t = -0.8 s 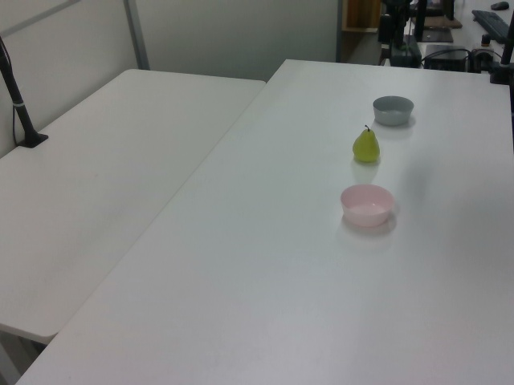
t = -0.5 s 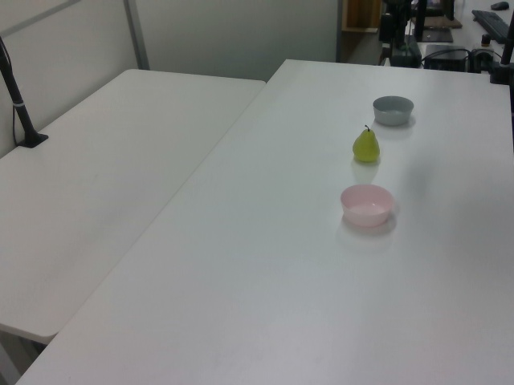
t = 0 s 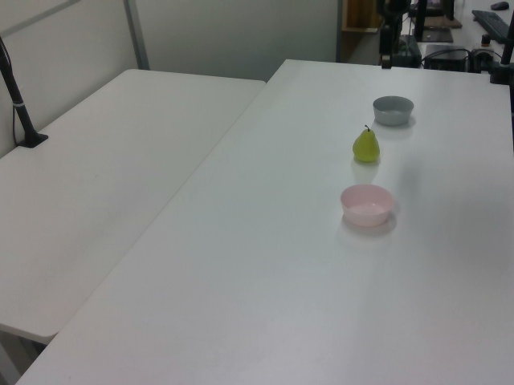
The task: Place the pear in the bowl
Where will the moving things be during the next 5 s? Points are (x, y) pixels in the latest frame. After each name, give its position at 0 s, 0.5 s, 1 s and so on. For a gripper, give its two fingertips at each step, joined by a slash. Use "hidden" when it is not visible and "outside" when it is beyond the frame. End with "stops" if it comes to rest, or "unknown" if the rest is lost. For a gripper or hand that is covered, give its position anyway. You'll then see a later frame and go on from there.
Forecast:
green pear: (366, 147) (366, 147) (367, 147) (365, 138) (363, 122) (361, 118) (358, 154) (359, 183) (358, 200) (360, 205) (361, 205)
gripper: (394, 54)/(387, 69) (369, 113)/(366, 130) (370, 133)/(369, 152) (369, 139)/(370, 156) (367, 105)/(365, 120) (363, 115)/(364, 130) (359, 145)/(362, 163) (362, 179)/(367, 199) (354, 183)/(359, 207) (354, 159)/(357, 182) (383, 77)/(377, 94)

